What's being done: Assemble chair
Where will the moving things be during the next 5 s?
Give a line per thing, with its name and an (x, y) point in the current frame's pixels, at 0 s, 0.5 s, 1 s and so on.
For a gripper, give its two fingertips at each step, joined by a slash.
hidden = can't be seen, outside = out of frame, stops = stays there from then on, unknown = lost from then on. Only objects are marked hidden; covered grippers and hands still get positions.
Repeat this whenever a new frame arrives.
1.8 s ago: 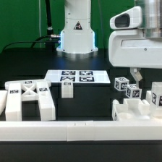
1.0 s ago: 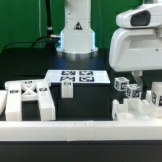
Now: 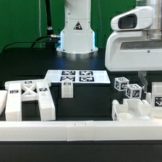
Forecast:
gripper: (152, 92)/outside (155, 91)/outside (158, 91)/outside (148, 89)/outside (144, 91)/outside (151, 93)/outside (157, 93)/outside (159, 93)/outside (154, 93)/outside (155, 92)/outside (150, 91)/outside

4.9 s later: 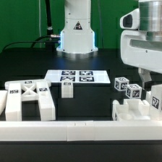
gripper: (154, 92)/outside (145, 92)/outside (144, 95)/outside (153, 94)/outside (155, 94)/outside (153, 93)/outside (158, 92)/outside (153, 91)/outside (147, 92)/outside (149, 94)/outside (148, 95)/outside

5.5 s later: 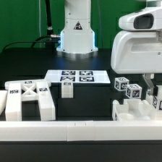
white chair leg: (157, 103) (158, 103) (157, 103) (157, 103) (157, 103) (157, 103) (157, 103) (156, 103) (154, 103) (149, 102) (148, 102)
white chair seat: (136, 112) (136, 112) (136, 112) (136, 112) (136, 112) (136, 112) (135, 112) (134, 112) (133, 111) (129, 111) (129, 111)
gripper: (157, 95)/outside (155, 94)/outside (157, 92)/outside (154, 91)/outside (148, 91)/outside (147, 93)/outside (147, 95)/outside (155, 94)/outside (151, 94)/outside (140, 92)/(160, 95) (109, 64)/(144, 66)

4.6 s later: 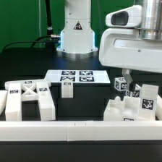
gripper: (136, 91)/outside (104, 63)/(139, 66) (105, 71)/(140, 74) (58, 75)/(92, 77) (57, 77)/(89, 79) (49, 79)/(78, 81) (48, 82)/(76, 83) (48, 83)/(74, 85) (59, 81)/(85, 80) (57, 82)/(83, 81) (55, 86)/(80, 85)

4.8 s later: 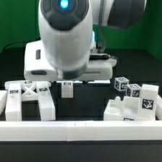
white chair leg: (67, 89) (67, 89) (68, 89) (69, 89) (74, 85) (81, 80) (84, 79) (83, 83) (86, 86) (101, 83) (114, 81)
gripper: (57, 83)/(83, 82) (55, 89)/(80, 89) (58, 90)/(82, 90) (64, 90)/(75, 90) (72, 81)/(84, 81) (74, 81)/(85, 80) (78, 76)/(90, 75) (81, 76)/(94, 75) (79, 78)/(92, 78) (85, 76)/(99, 77) (104, 70)/(119, 70)

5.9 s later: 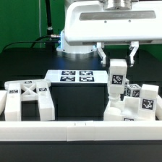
white chair leg: (117, 79) (117, 86) (116, 92) (116, 94) (114, 94) stops
gripper: (110, 66)/(125, 66) (110, 69)/(125, 70) (110, 78)/(124, 78) (110, 82)/(124, 83) (101, 83)/(132, 83) (99, 75)/(132, 75) (100, 73)/(133, 73) (102, 80)/(134, 78) (97, 86)/(130, 84) (104, 85)/(123, 85) (107, 85)/(121, 85)

